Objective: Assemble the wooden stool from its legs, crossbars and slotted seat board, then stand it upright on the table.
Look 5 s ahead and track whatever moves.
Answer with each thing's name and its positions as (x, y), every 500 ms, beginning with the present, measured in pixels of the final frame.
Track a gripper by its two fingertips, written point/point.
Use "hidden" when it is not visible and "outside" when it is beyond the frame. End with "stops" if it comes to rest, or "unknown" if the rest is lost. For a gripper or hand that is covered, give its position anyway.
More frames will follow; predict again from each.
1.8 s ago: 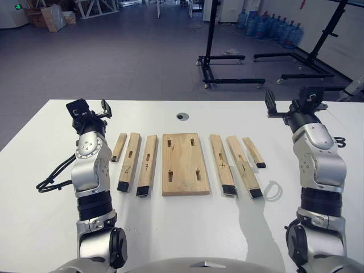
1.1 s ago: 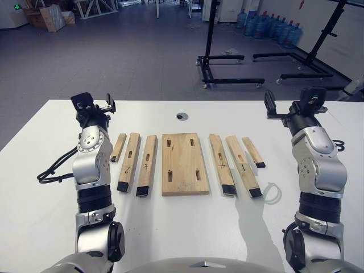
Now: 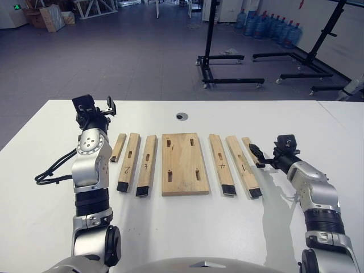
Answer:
short wooden crossbar: (254, 152) (254, 152) (229, 128) (205, 103) (187, 105) (171, 114) (167, 116) (159, 117) (129, 134) (117, 139) (117, 141)
left gripper: (78, 100)/(109, 96) (80, 100)/(111, 96) (117, 97)/(138, 93) (155, 94)/(164, 90) (164, 95)/(170, 91) (165, 95)/(172, 91) (164, 101)/(170, 97) (156, 104)/(161, 100) (122, 123)/(130, 119) (110, 129)/(119, 126) (110, 131)/(120, 129)
right gripper: (250, 144)/(278, 142) (244, 155)/(264, 151) (224, 133)/(239, 128) (204, 112)/(214, 106) (188, 115)/(197, 108) (173, 124)/(182, 117) (169, 126)/(178, 118) (169, 135)/(178, 124) (195, 125)/(213, 115) (201, 123)/(220, 114) (199, 125)/(218, 116)

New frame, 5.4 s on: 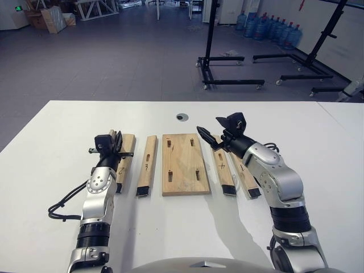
short wooden crossbar: (116, 143) (116, 144) (116, 144) (118, 144) (119, 142) (120, 143) (121, 143) (121, 143) (121, 143) (120, 128) (125, 96)
wooden leg marked 2: (123, 163) (123, 163) (124, 163) (125, 162) (125, 161) (125, 161) (125, 161) (125, 161) (125, 161) (124, 145) (140, 109)
left gripper: (110, 133)/(120, 131) (88, 101)/(112, 99) (73, 82)/(108, 80) (79, 89)/(106, 87) (76, 69)/(99, 72) (111, 139)/(134, 151) (108, 152)/(132, 163) (111, 158)/(131, 165) (114, 164)/(129, 167) (115, 153)/(129, 154) (130, 125)/(142, 125)
right gripper: (197, 127)/(216, 118) (196, 127)/(216, 117) (196, 126)/(216, 118) (201, 126)/(221, 118) (237, 129)/(261, 123) (259, 137)/(286, 132) (244, 133)/(268, 127) (238, 131)/(262, 124) (233, 129)/(256, 122) (230, 126)/(252, 120) (223, 113)/(240, 106)

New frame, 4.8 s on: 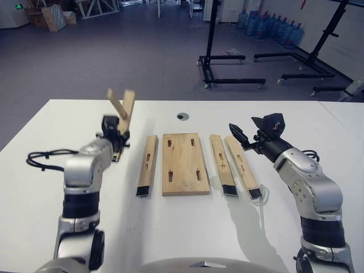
short wooden crossbar: (117, 105) (136, 82) (149, 79) (155, 86) (156, 87) (168, 85) (186, 82) (205, 80) (199, 85) (193, 87) (189, 88)
wooden leg marked 2: (123, 121) (164, 93) (184, 89) (190, 97) (191, 98) (200, 95) (216, 91) (232, 87) (225, 93) (222, 95) (220, 94)
slotted wooden seat board: (184, 164) (184, 164) (184, 164) (184, 164) (184, 164) (184, 164) (184, 164) (184, 164) (184, 164) (182, 164) (172, 166)
left gripper: (114, 131)/(129, 133) (154, 115)/(161, 115) (173, 115)/(178, 114) (178, 122)/(183, 122) (179, 123)/(184, 123) (172, 127)/(182, 130) (160, 135)/(177, 143) (148, 143)/(173, 156) (151, 146)/(178, 166) (161, 151)/(184, 175) (154, 152)/(173, 177)
right gripper: (229, 124)/(251, 118) (213, 96)/(223, 89) (201, 83)/(206, 67) (190, 73)/(195, 52) (183, 72)/(188, 53) (192, 71)/(194, 59) (209, 70)/(207, 64) (226, 68)/(220, 70) (219, 75)/(212, 79) (214, 78)/(207, 85) (211, 77)/(205, 85)

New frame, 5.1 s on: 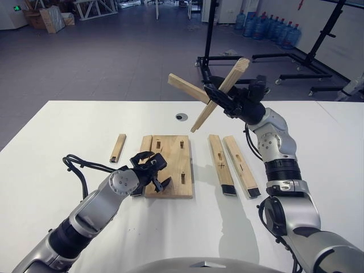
short wooden crossbar: (189, 89) (187, 99) (184, 109) (177, 118) (173, 124) (172, 128) (172, 132) (169, 132) (169, 130) stops
wooden leg marked 2: (220, 94) (216, 104) (213, 113) (205, 122) (201, 127) (200, 130) (200, 132) (195, 132) stops
slotted wooden seat board: (169, 167) (170, 170) (171, 173) (171, 173) (171, 173) (171, 177) (171, 182) (167, 183) (163, 182) stops
left gripper: (152, 152)/(171, 177) (150, 144)/(170, 161) (148, 136)/(168, 145) (150, 137)/(169, 145) (152, 140)/(171, 148) (153, 144)/(172, 151) (154, 147)/(174, 154) (155, 149)/(174, 156) (157, 150)/(176, 158) (125, 129)/(146, 135) (76, 103)/(100, 105)
right gripper: (210, 77)/(204, 85) (206, 88)/(202, 97) (202, 98)/(199, 109) (194, 107)/(192, 119) (189, 114)/(187, 126) (187, 118)/(186, 130) (187, 121)/(186, 133) (183, 122)/(182, 131) (187, 136)/(183, 145) (224, 133)/(212, 144) (267, 125)/(247, 136)

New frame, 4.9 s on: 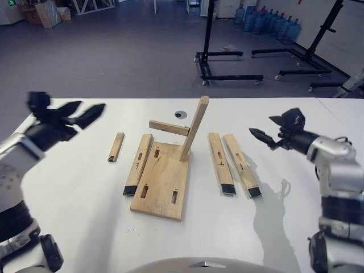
wooden leg marked 1: (242, 167) (242, 167) (236, 135) (226, 82) (206, 46) (159, 74) (154, 80) (148, 87) (147, 94) (129, 91) (78, 61)
left gripper: (82, 102)/(105, 105) (53, 108)/(79, 104) (57, 96)/(80, 89) (82, 71)/(100, 65) (110, 54)/(120, 47) (143, 66)/(136, 53) (146, 64)/(139, 53) (149, 62)/(142, 52) (148, 65)/(142, 56) (127, 66)/(125, 59) (66, 38)/(68, 28)
right gripper: (269, 117)/(249, 129) (260, 157)/(239, 163) (251, 145)/(232, 150) (243, 99)/(227, 106) (226, 69)/(214, 78) (187, 100)/(176, 107) (181, 106)/(171, 113) (176, 111)/(166, 119) (173, 115)/(164, 123) (206, 129)/(206, 150) (168, 159)/(164, 195)

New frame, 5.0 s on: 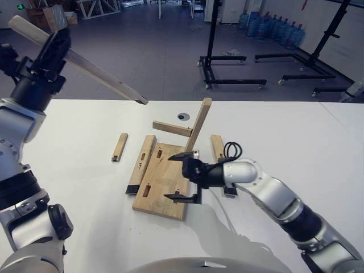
wooden leg marked 2: (196, 130) (196, 130) (196, 124) (196, 120) stops
wooden leg marked 1: (78, 61) (91, 73) (96, 79) (103, 90) (116, 108) (128, 122) (135, 126) (143, 129) (147, 128) (150, 127) (148, 130)
slotted wooden seat board: (164, 181) (164, 181) (181, 179) (191, 177) (190, 177) (189, 177) (189, 177) (189, 177) (189, 177) (190, 177) (193, 180)
left gripper: (66, 38)/(68, 28) (80, 51)/(83, 42) (87, 58)/(89, 50) (99, 70)/(102, 66) (118, 90)/(124, 93) (135, 106)/(143, 114) (139, 109)/(146, 114) (144, 111)/(149, 114) (150, 111)/(155, 115) (155, 111)/(160, 117) (152, 113)/(157, 118)
right gripper: (168, 159)/(164, 195) (154, 171)/(159, 205) (184, 161)/(192, 192) (207, 150)/(213, 179) (220, 138)/(219, 167) (229, 128)/(222, 158) (223, 131)/(217, 160) (217, 133)/(212, 162) (213, 135)/(208, 165) (210, 138)/(205, 167) (210, 138)/(205, 167)

